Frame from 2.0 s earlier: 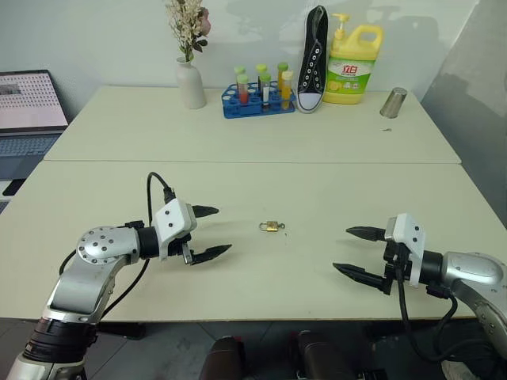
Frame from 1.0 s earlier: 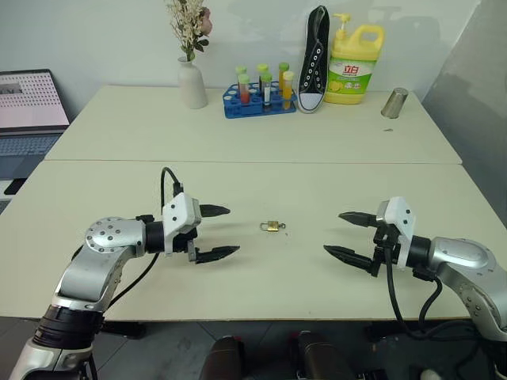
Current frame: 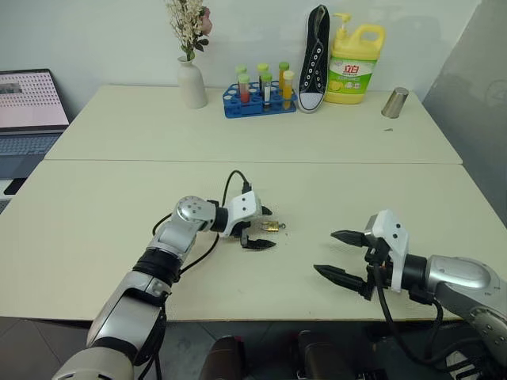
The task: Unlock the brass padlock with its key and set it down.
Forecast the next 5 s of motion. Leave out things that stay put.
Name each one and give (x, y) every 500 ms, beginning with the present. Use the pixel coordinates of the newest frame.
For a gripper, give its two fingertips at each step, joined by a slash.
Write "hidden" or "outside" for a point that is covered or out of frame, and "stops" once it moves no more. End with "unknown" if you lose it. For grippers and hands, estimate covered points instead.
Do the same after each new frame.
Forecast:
brass padlock: (270, 226) (270, 226) (267, 230) (264, 212) (264, 208) (265, 209) (265, 212) stops
small silver key: (281, 226) (281, 226) (277, 230) (277, 212) (278, 207) (279, 208) (279, 212) stops
left gripper: (273, 213)/(276, 244) (277, 216)/(280, 241) (273, 225)/(274, 236) (274, 206)/(272, 218) (273, 200)/(273, 212) (274, 201)/(273, 214) (274, 204)/(273, 216) stops
right gripper: (330, 234)/(313, 265) (335, 230)/(317, 260) (336, 226)/(317, 257) (329, 214)/(311, 245) (295, 203)/(281, 232) (283, 200)/(270, 227) (277, 211)/(276, 214) (278, 212)/(277, 214) (279, 214)/(278, 212) (281, 210)/(276, 218) (284, 203)/(272, 228)

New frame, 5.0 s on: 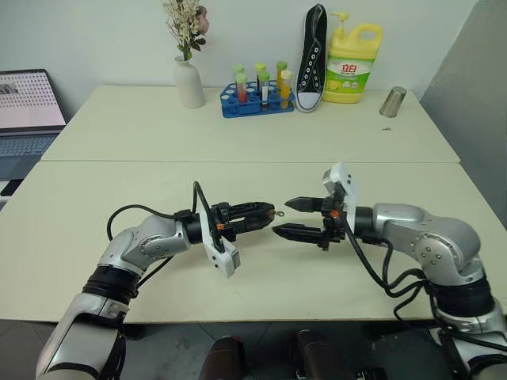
brass padlock: (265, 214) (265, 214) (264, 215) (271, 213) (281, 211) (280, 211) (278, 211) (277, 212) stops
left gripper: (274, 207)/(273, 218) (274, 207)/(273, 218) (274, 207)/(273, 219) (267, 196)/(268, 206) (258, 181)/(262, 189) (261, 196)/(263, 196) (262, 203)/(265, 201) (264, 211)/(267, 207) (269, 213)/(273, 209) (271, 216)/(275, 212) (272, 220)/(276, 219)
right gripper: (284, 203)/(272, 228) (273, 202)/(265, 218) (270, 211)/(267, 215) (278, 210)/(275, 215) (288, 209)/(285, 214) (287, 209)/(284, 214) (285, 210)/(282, 215) (284, 210)/(281, 216) (284, 212)/(281, 217) stops

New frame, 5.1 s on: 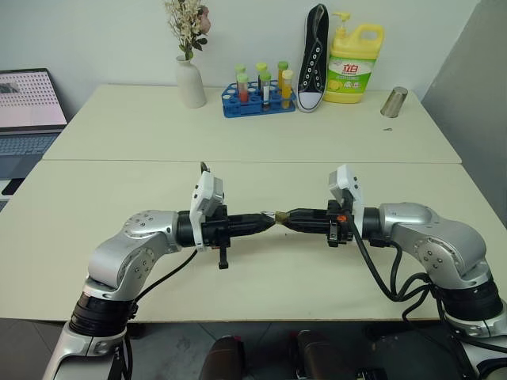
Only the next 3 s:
brass padlock: (277, 216) (278, 220) (278, 228) (273, 244) (273, 247) stops
left gripper: (272, 221)/(276, 221) (263, 217)/(265, 219) (252, 219)/(251, 234) (245, 230)/(240, 272) (244, 233)/(240, 277) (242, 231)/(242, 273) (238, 229)/(240, 268)
right gripper: (284, 215)/(281, 221) (286, 220)/(282, 225) (286, 229)/(283, 235) (280, 245)/(277, 250) (281, 245)/(275, 253) (302, 236)/(291, 256) (321, 226)/(308, 256)

